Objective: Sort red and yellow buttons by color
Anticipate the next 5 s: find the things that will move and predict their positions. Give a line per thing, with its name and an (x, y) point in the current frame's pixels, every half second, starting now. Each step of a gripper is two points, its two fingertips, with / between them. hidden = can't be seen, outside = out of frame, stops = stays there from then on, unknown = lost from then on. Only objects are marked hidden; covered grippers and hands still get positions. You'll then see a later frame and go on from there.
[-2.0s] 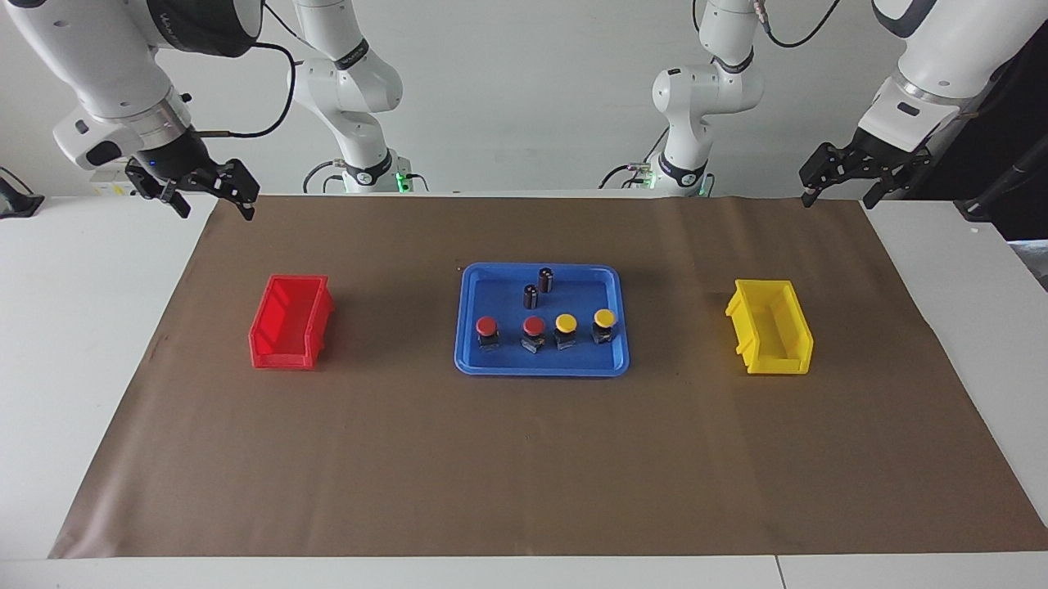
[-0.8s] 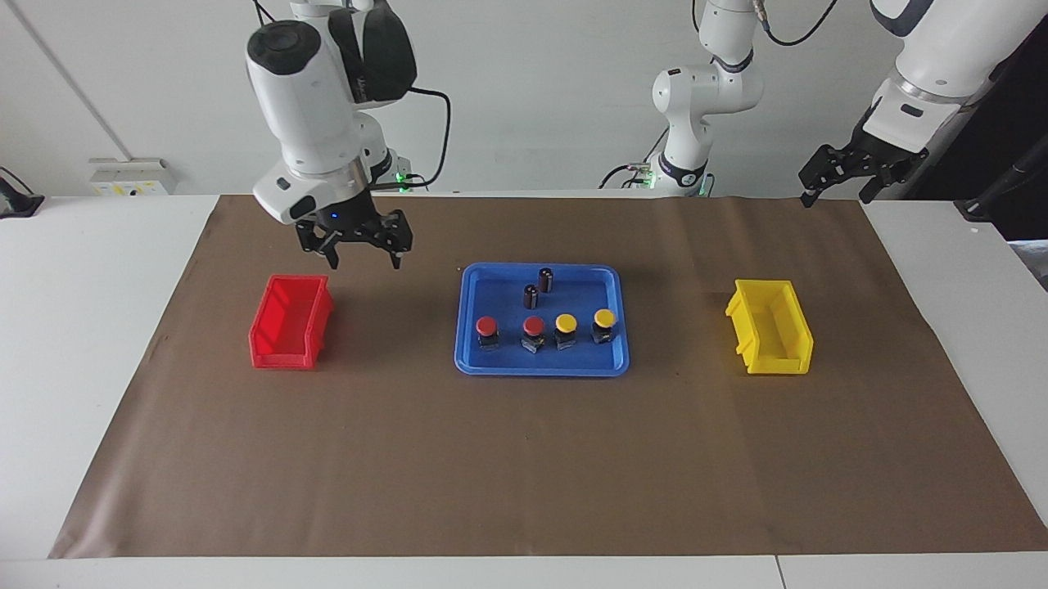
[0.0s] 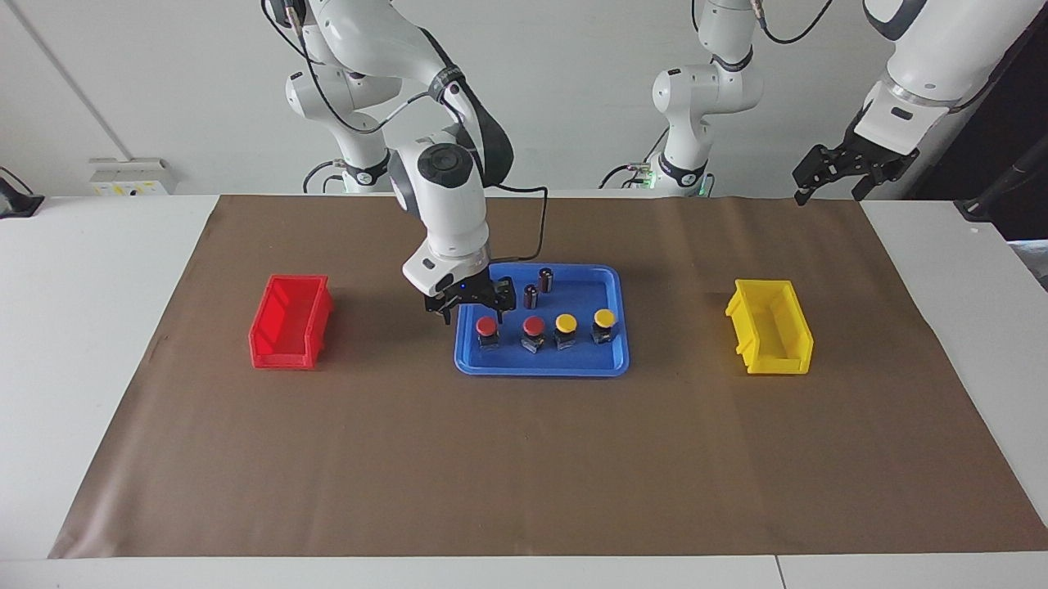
red push button: (486, 332) (486, 332) (486, 332) (486, 330) (387, 301) (296, 282) (296, 288) (295, 293) stops
yellow push button: (603, 326) (603, 326) (603, 326) (603, 326) (603, 326) (603, 326) (603, 326) (604, 326) (616, 310) (716, 295) (769, 298)
robot's left gripper: (803, 201)/(856, 196) (801, 201)/(854, 196) (799, 203)/(851, 198) (800, 205)/(852, 200) (693, 266)/(741, 260) (591, 314)/(630, 308) (591, 321)/(626, 315) (589, 321)/(624, 315) (603, 308)/(622, 304) (710, 281)/(731, 280) (779, 284)/(799, 284)
robot's right gripper: (450, 323)/(498, 322) (467, 328)/(507, 327) (471, 330)/(507, 328) (478, 331)/(498, 330) (380, 303)/(403, 301) (267, 277)/(289, 274) (278, 291)/(299, 288) (288, 299)/(308, 296) (281, 298)/(304, 294) (253, 287)/(301, 278) (445, 304)/(496, 302)

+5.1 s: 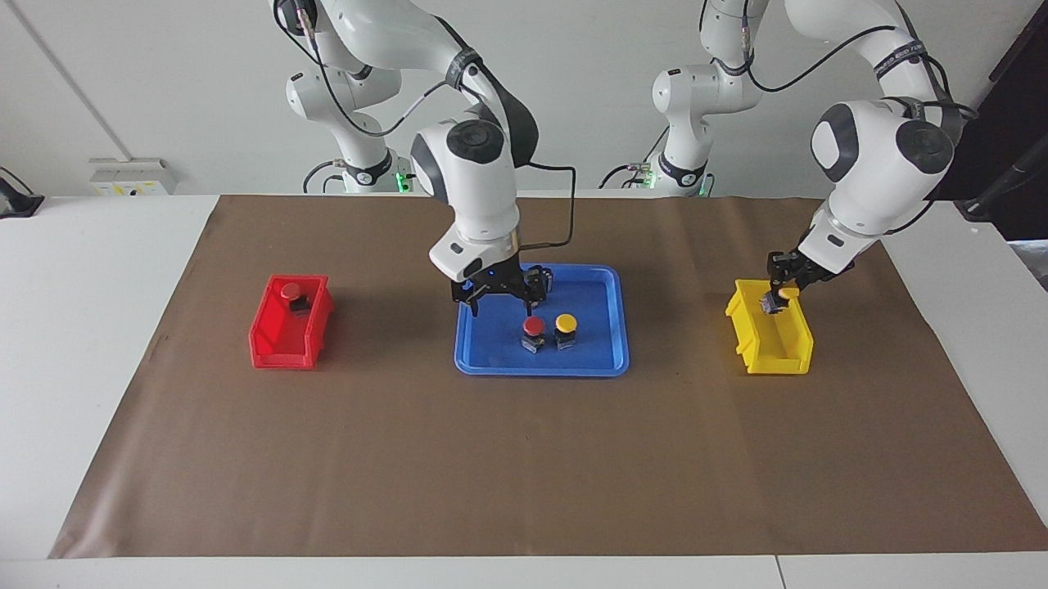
red push button: (532, 334) (532, 334) (532, 334) (530, 334) (466, 327) (365, 316) (284, 317) (278, 328) (282, 325) stops
yellow push button: (565, 330) (565, 330) (565, 330) (565, 330) (565, 330) (565, 330) (565, 330) (565, 330) (572, 326) (685, 312) (767, 314)
robot's left gripper: (776, 289)/(797, 289) (764, 302)/(783, 302) (759, 305)/(782, 305) (764, 302)/(798, 302) (791, 241)/(845, 243) (621, 297)/(669, 292) (558, 325)/(602, 320) (548, 328)/(584, 323) (556, 328)/(575, 325) (666, 301)/(687, 298) (781, 307)/(802, 305)
robot's right gripper: (477, 314)/(527, 314) (505, 330)/(549, 330) (505, 331)/(545, 332) (513, 333)/(540, 333) (488, 333)/(507, 334) (344, 302)/(366, 301) (259, 321)/(281, 317) (269, 331)/(289, 327) (271, 325)/(291, 322) (272, 329)/(292, 326) (259, 322)/(294, 318)

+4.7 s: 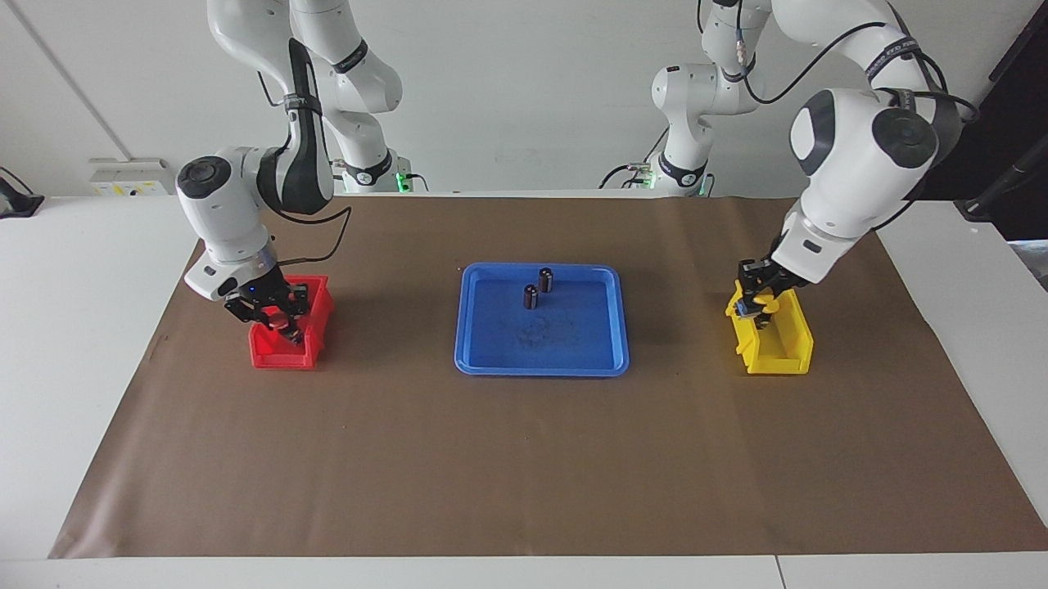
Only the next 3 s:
yellow push button: (755, 304) (775, 321) (784, 327) (780, 335) stops
robot's left gripper: (750, 298)/(771, 296) (771, 317)/(791, 315) (781, 321)/(802, 320) (774, 330)/(794, 330) (768, 337)/(791, 337) (779, 317)/(820, 319) (810, 238)/(864, 239)
robot's right gripper: (271, 329)/(293, 326) (235, 306)/(287, 299) (175, 219)/(238, 217) (180, 212)/(240, 213) stops

